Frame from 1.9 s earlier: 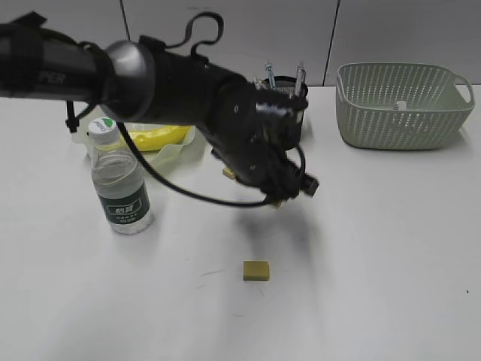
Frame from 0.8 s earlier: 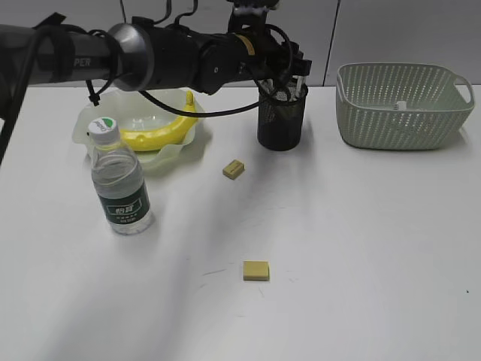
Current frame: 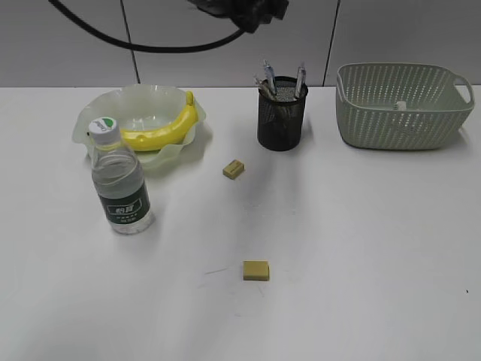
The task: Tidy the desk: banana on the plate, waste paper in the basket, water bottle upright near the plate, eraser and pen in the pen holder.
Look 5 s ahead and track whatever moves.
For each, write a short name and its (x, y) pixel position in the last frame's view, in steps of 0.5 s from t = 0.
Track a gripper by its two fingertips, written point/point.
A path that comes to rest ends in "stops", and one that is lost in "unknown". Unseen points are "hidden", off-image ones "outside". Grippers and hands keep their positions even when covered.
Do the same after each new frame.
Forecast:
yellow eraser: (256, 271) (256, 271) (256, 271) (256, 271) (256, 271) (256, 271) (256, 271) (286, 151) (295, 72) (273, 86) (273, 86)
robot's left gripper: (243, 9)/(267, 17) (80, 55)/(114, 74) outside stops
robot's right gripper: outside outside outside outside outside (278, 248)/(288, 224) (259, 283)/(268, 260) (262, 194)/(269, 185) (279, 64)/(289, 61) (278, 82)/(299, 76) (383, 102)/(411, 92)

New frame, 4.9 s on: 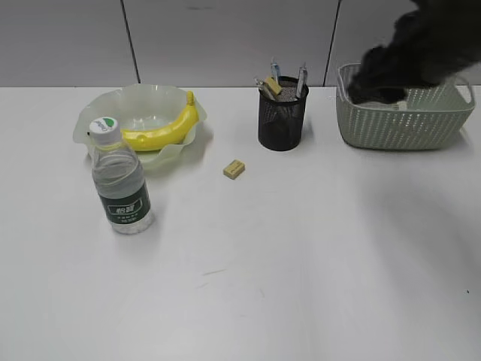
yellow eraser: (234, 169) (234, 169) (234, 169) (234, 169) hidden hidden hidden (255, 114) hidden hidden hidden
robot's left gripper: outside outside outside (186, 60)/(199, 74) (258, 128)/(275, 140) (230, 156)/(248, 166) (230, 165)/(245, 173) (256, 102)/(266, 106) (287, 52)/(298, 54) (285, 73)/(304, 77) (271, 32)/(292, 38)
robot's right gripper: (351, 91)/(376, 81) outside stops

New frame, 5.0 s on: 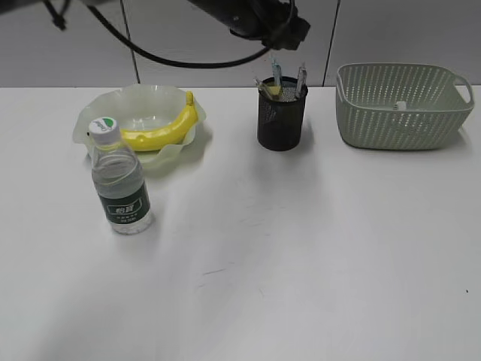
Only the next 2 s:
robot's left gripper: (275, 36)/(295, 43) (110, 35)/(133, 46) outside stops

